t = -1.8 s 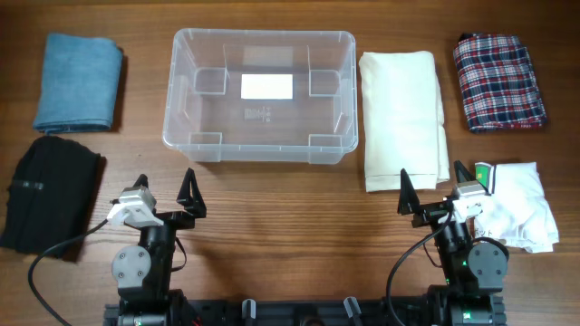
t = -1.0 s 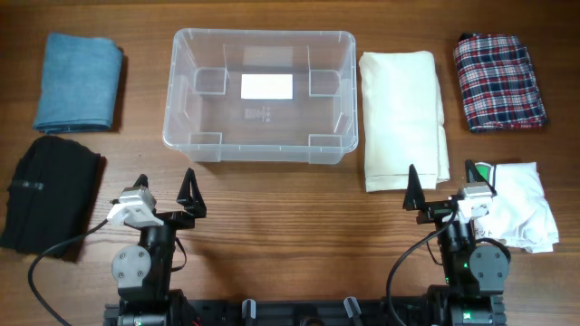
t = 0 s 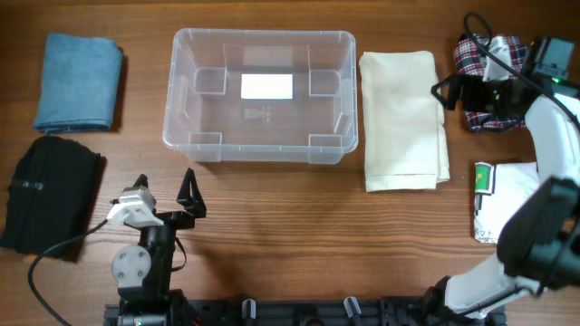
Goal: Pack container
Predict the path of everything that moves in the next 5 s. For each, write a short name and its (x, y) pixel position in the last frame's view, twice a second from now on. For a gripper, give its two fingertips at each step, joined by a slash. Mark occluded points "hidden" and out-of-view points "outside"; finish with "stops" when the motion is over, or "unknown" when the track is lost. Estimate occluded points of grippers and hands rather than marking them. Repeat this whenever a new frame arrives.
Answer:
cream folded cloth: (404, 121) (394, 122) (385, 123) (382, 124) (309, 82) (242, 45) (260, 54) (256, 67) (259, 92) (262, 114) (262, 114)
robot's right gripper: (429, 92)/(465, 93) (419, 118)/(445, 121) (399, 110)/(414, 111) (396, 116)/(396, 116) (402, 4)/(403, 2) (252, 34)/(253, 32) (257, 31)/(256, 29) (248, 58)/(246, 45) (244, 67)/(244, 35) (227, 88)/(248, 27) outside

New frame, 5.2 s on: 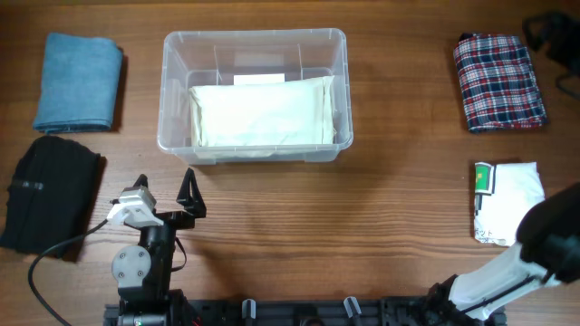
plaid folded cloth: (498, 82) (498, 82) (498, 82) (493, 79) (465, 62) (425, 47) (364, 40) (239, 63) (202, 71) (203, 80) (226, 95)
robot's right gripper: (531, 22)/(570, 39) (561, 79)/outside (549, 92)/(576, 116) (532, 105)/(554, 125) (495, 92)/(500, 95) (482, 55)/(485, 57) (375, 20)/(380, 17) (235, 63)/(239, 59) (193, 73)/(197, 69) (193, 91)/(198, 87) (183, 96)/(221, 69)

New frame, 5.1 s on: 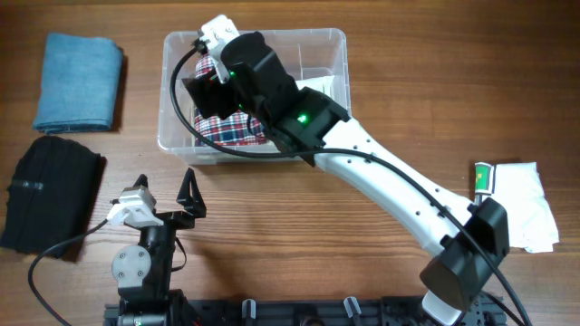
robot's right gripper: (188, 83)/(227, 56) (269, 74)/(277, 71) (280, 105)/(285, 103) (264, 120)/(289, 111) (263, 133)/(293, 112) (261, 87)/(296, 64) (309, 53)/(350, 43) (486, 58)/(535, 87) outside (573, 178)/outside (542, 188)/(564, 232)

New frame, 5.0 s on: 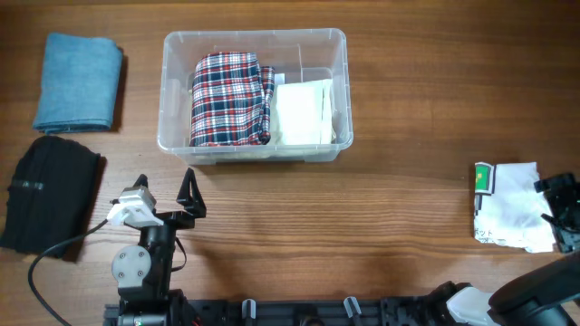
white cloth with green print: (514, 206) (501, 195) (488, 184) (475, 174) (475, 174) (475, 174) (471, 168) (467, 161) (448, 112) (400, 72) (332, 54)
robot's right gripper: (542, 188)/(564, 232) (542, 180)/(578, 215) (520, 186)/(542, 220) (485, 141)/(503, 168) (516, 154)/(529, 195) (500, 184)/(510, 224) (486, 185)/(492, 203) (483, 180)/(483, 180) (461, 106)/(462, 106) (420, 37)/(420, 37) (307, 51)/(307, 51)

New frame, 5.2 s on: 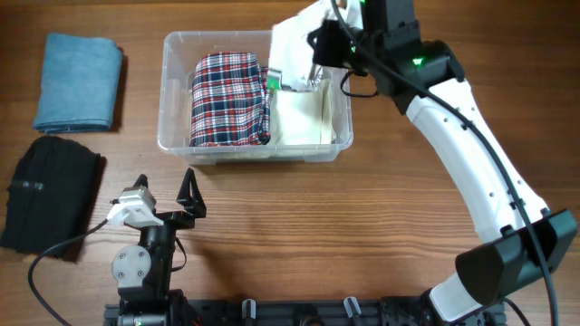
white cloth with green print: (304, 47) (310, 53) (309, 63) (307, 70) (304, 87) (303, 103) stops
robot's right gripper: (310, 40)/(311, 40) (322, 32)/(322, 32) (314, 54)/(314, 55) (308, 60)/(308, 60) (300, 79)/(305, 93) (279, 79)/(310, 114) (284, 83)/(284, 83) (288, 122)/(288, 122) (294, 117)/(295, 117) (378, 26)/(432, 30) (501, 16)/(546, 50)

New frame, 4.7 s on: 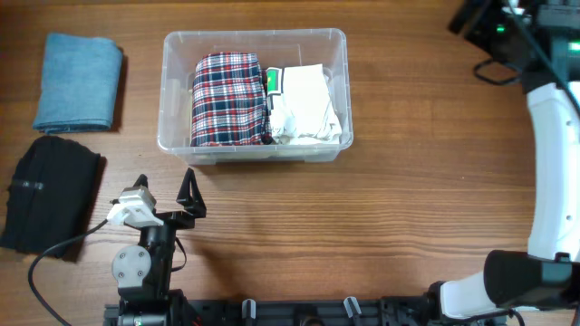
black folded cloth: (52, 197) (52, 197) (52, 197) (52, 197) (52, 197) (51, 196) (47, 194) (54, 185) (81, 165) (109, 146) (143, 134)
robot's left gripper: (147, 175)/(191, 169) (156, 174)/(195, 169) (100, 185)/(156, 165) (77, 181)/(135, 174) (35, 181)/(96, 172) (44, 184)/(97, 192) (29, 180)/(78, 191) (45, 178)/(73, 183) (66, 162)/(67, 162) (115, 143)/(116, 143) (132, 120)/(133, 119)
robot's right gripper: (461, 12)/(510, 38) (501, 16)/(546, 50) stops

